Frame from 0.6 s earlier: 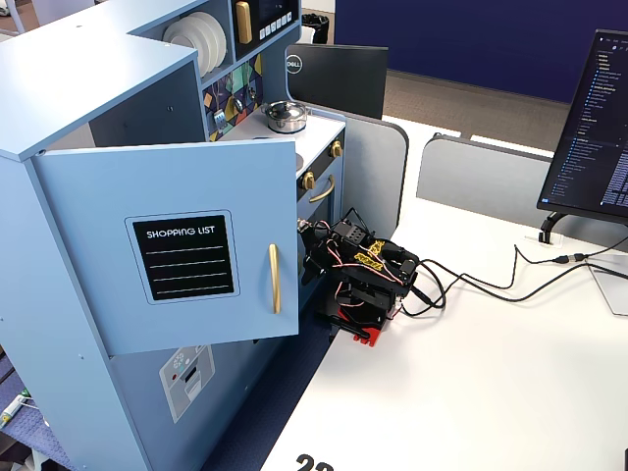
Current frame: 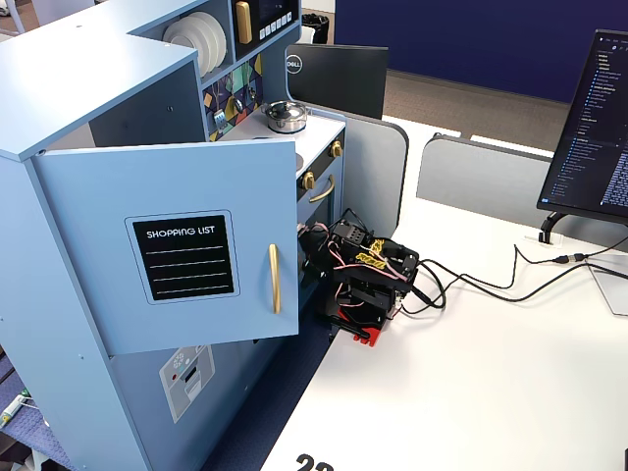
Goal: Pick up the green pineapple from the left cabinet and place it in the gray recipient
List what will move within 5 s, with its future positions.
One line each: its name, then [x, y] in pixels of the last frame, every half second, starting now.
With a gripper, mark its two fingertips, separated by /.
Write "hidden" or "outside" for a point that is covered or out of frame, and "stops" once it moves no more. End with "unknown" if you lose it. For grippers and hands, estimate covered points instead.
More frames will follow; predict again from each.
black robot gripper: [286, 277]/[297, 287] [264, 266]/[273, 282] [241, 255]/[250, 277] [218, 244]/[226, 273] [201, 245]/[207, 270] [197, 247]/[200, 263] [232, 236]/[235, 250] [239, 195]/[241, 208] [236, 147]/[236, 160] [239, 155]/[241, 171] [259, 178]/[263, 198]

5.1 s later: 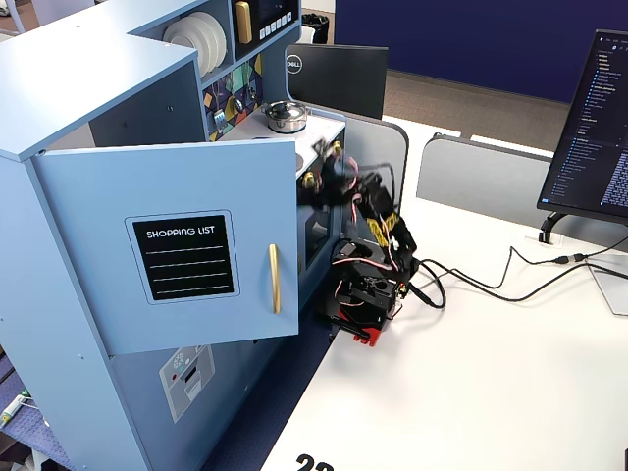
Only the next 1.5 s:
black robot gripper: [263, 183]/[268, 203] [285, 253]/[292, 261] [293, 281]/[301, 285] [293, 282]/[301, 286]

